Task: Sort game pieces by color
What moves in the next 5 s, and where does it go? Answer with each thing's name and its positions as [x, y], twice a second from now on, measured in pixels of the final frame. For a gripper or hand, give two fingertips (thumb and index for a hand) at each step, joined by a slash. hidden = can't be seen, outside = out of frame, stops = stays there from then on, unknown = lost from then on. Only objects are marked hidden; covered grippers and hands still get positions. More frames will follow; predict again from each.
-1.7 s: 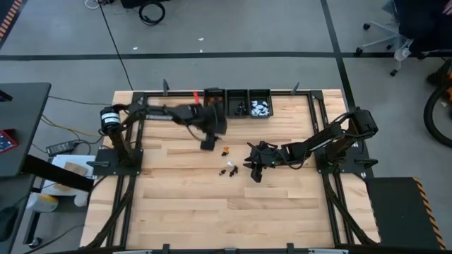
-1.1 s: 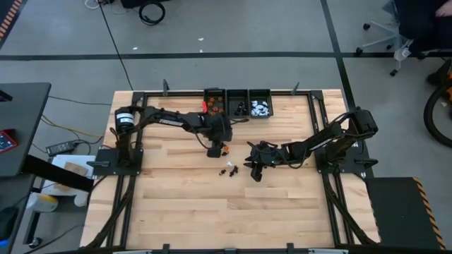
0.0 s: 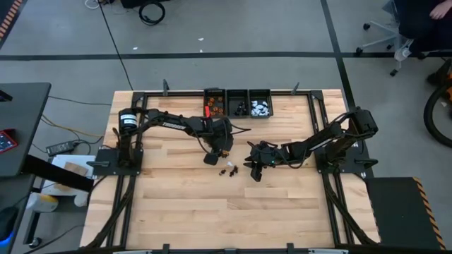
human hand: [433, 10]/[430, 16] [427, 5]/[422, 12] [423, 2]/[417, 10] [424, 3]/[417, 11] [423, 4]/[417, 13] [422, 5]/[418, 16] [422, 5]/[418, 16] [422, 6]/[418, 16] [422, 5]/[417, 14] [421, 3]/[416, 8] [419, 1]/[414, 6]
robot's left gripper: [227, 150]/[225, 156] [224, 147]/[222, 151] [222, 147]/[220, 150] [220, 136]/[219, 139] [216, 103]/[216, 106] [217, 101]/[217, 104] [216, 101]/[216, 108] [224, 116]/[222, 122] [225, 144]/[223, 151] [228, 143]/[227, 150] [225, 148]/[225, 155]

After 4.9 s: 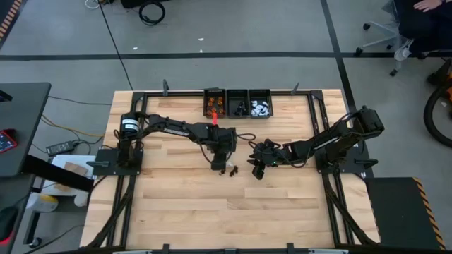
human hand: [419, 1]/[414, 6] [419, 1]/[414, 6] [419, 1]/[413, 7] [419, 1]/[413, 7] [420, 1]/[414, 8] [420, 2]/[416, 11] [421, 4]/[418, 15] stops
robot's left gripper: [226, 149]/[225, 156] [225, 149]/[224, 156] [224, 151]/[224, 152] [224, 141]/[224, 142] [230, 123]/[230, 123] [235, 108]/[235, 109] [235, 104]/[236, 111] [238, 115]/[239, 120] [210, 147]/[210, 152] [201, 152]/[201, 156] [201, 152]/[201, 157]
robot's right gripper: [248, 161]/[250, 157] [247, 161]/[249, 157] [247, 161]/[249, 157] [248, 162]/[249, 158] [247, 160]/[249, 156] [247, 160]/[249, 156] [247, 160]/[249, 156] [248, 161]/[250, 156] [240, 160]/[241, 155] [233, 161]/[233, 154] [228, 170]/[229, 160]

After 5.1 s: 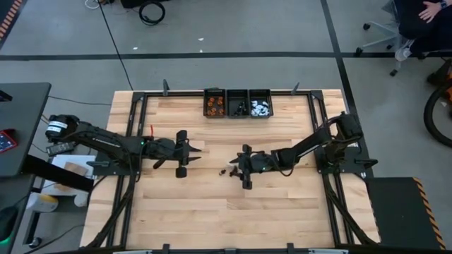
white game piece: [230, 164] hidden hidden hidden hidden hidden hidden hidden hidden hidden [261, 107]
human hand: [423, 3]/[419, 15] outside outside outside outside outside outside outside outside outside [430, 19]/[430, 28]
robot's left gripper: [201, 152]/[201, 157] [202, 151]/[202, 156] [201, 150]/[201, 155] [201, 151]/[201, 156] [200, 152]/[200, 157] [201, 152]/[201, 157] [201, 152]/[201, 157] [201, 150]/[202, 155] [201, 151]/[201, 156] [201, 150]/[202, 158] [204, 161]/[203, 169]
robot's right gripper: [230, 173]/[230, 163] [227, 167]/[230, 157] [228, 167]/[231, 157] [229, 165]/[231, 160] [229, 165]/[230, 162] [226, 162]/[227, 160] [237, 145]/[238, 143] [253, 118]/[254, 116] [258, 110]/[261, 108] [253, 119]/[255, 115] [237, 143]/[238, 138]

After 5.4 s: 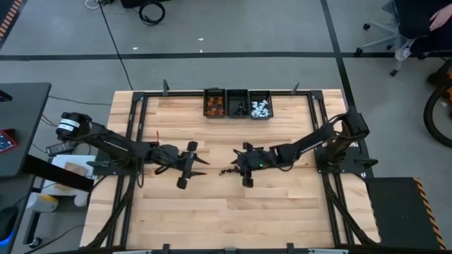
black game piece: [230, 171] [230, 171] [230, 171] [234, 149] hidden hidden hidden hidden [240, 109] stops
black game piece: [222, 172] [222, 172] [222, 172] [222, 172] [222, 172] [222, 172] [222, 172] [222, 172] [222, 172] [224, 160] [225, 144]
robot's right gripper: [231, 170]/[231, 163] [230, 174]/[231, 164] [230, 172]/[231, 169] [235, 156]/[236, 153] [237, 120]/[238, 118] [236, 109]/[238, 106] [231, 116]/[233, 112] [226, 158]/[224, 152] [218, 177]/[216, 167] [217, 180]/[215, 174] [218, 175]/[217, 173]

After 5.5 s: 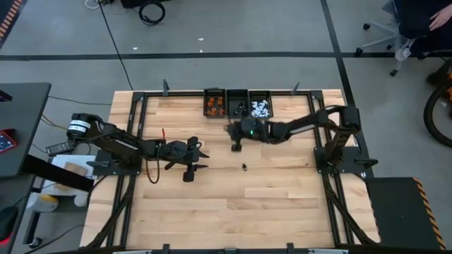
black game piece: [227, 128] hidden hidden [238, 111] [238, 111] [238, 111] [238, 111] [238, 111] [238, 111] [238, 111] hidden
black game piece: [244, 167] [244, 167] [244, 167] [244, 167] hidden [244, 167] [244, 167] [244, 167] [243, 165] [240, 153] hidden
robot's right gripper: [224, 131]/[224, 129] [232, 107]/[234, 104] [225, 117]/[227, 111] [225, 143]/[227, 137] [233, 163]/[236, 155] [241, 169]/[243, 161] [238, 173]/[239, 163] [238, 173]/[238, 165] [238, 169]/[238, 166] [235, 157]/[235, 154] [224, 129]/[225, 127]

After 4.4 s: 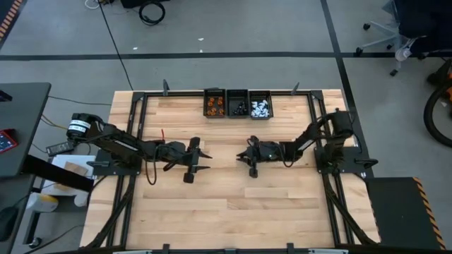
black game piece: [242, 157] [234, 145] hidden hidden hidden hidden [237, 112] stops
robot's left gripper: [212, 159]/[211, 166] [210, 160]/[209, 167] [209, 160]/[208, 167] [209, 160]/[209, 167] [211, 156]/[210, 163] [205, 133]/[206, 141] [184, 108]/[185, 112] [164, 113]/[166, 114] [163, 118]/[164, 118] [170, 121]/[170, 121] [169, 118]/[169, 118]
robot's right gripper: [237, 160]/[237, 157] [226, 137]/[227, 134] [229, 109]/[231, 107] [231, 105]/[234, 102] [231, 105]/[235, 100] [234, 94]/[238, 86] [261, 88]/[263, 83] [283, 102]/[283, 100] [287, 106]/[287, 104] [292, 106]/[292, 105] [288, 111]/[290, 109]

